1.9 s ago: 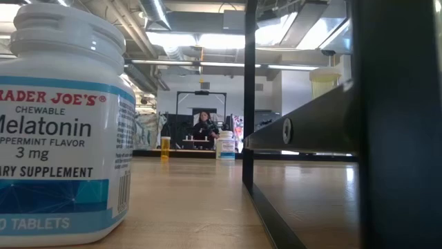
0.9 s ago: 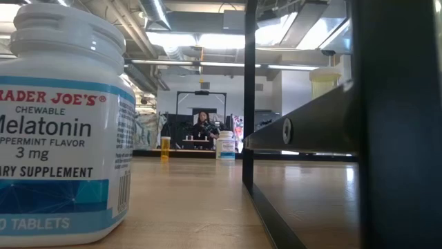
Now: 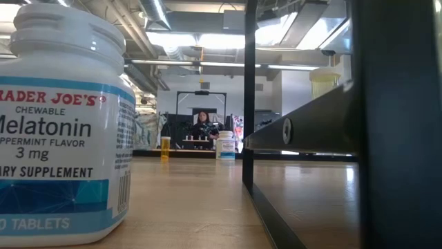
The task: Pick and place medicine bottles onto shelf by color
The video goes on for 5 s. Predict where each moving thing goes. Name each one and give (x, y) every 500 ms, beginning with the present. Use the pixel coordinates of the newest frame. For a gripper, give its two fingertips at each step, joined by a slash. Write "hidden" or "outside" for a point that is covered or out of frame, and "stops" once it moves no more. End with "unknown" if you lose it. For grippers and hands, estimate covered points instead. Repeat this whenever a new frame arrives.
white melatonin bottle with blue label: (61, 127) (61, 127) (61, 127) (63, 127) (69, 127) (75, 127) (81, 127) (97, 127) (107, 127) (109, 127) (126, 127)
robot's left gripper: outside outside outside (102, 8)/outside (117, 45)/outside (107, 84)/(35, 15) (127, 78)/(72, 14) (139, 92)/(79, 24) (147, 86)/(100, 12) (159, 74)/outside (158, 104)/(114, 34)

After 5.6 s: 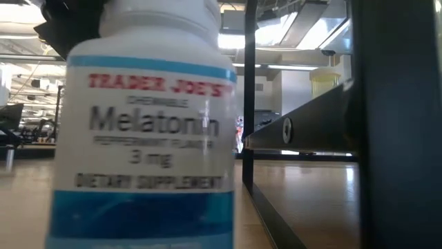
white melatonin bottle with blue label: (148, 127) (173, 127) (165, 127) stops
robot's left gripper: (165, 91)/(132, 22) (155, 82)/(134, 34) (124, 3)/outside outside outside outside outside (126, 16)/outside (174, 60)/outside (187, 74)/outside (187, 113)/(237, 10)

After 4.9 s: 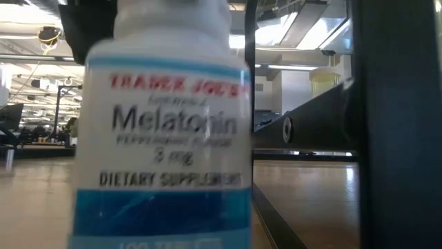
white melatonin bottle with blue label: (165, 126) (162, 127) (175, 129) (179, 129) (87, 57) hidden hidden hidden hidden hidden hidden
robot's left gripper: (186, 112)/(235, 6) (180, 120)/(223, 33) (192, 115)/(223, 65) (194, 111)/(222, 66) (143, 63)/(153, 9) outside outside outside outside outside outside

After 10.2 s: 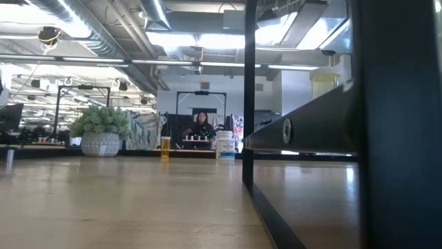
robot's right gripper: outside outside outside/(390, 10) outside outside outside outside outside outside outside/(441, 21) outside/(348, 8)

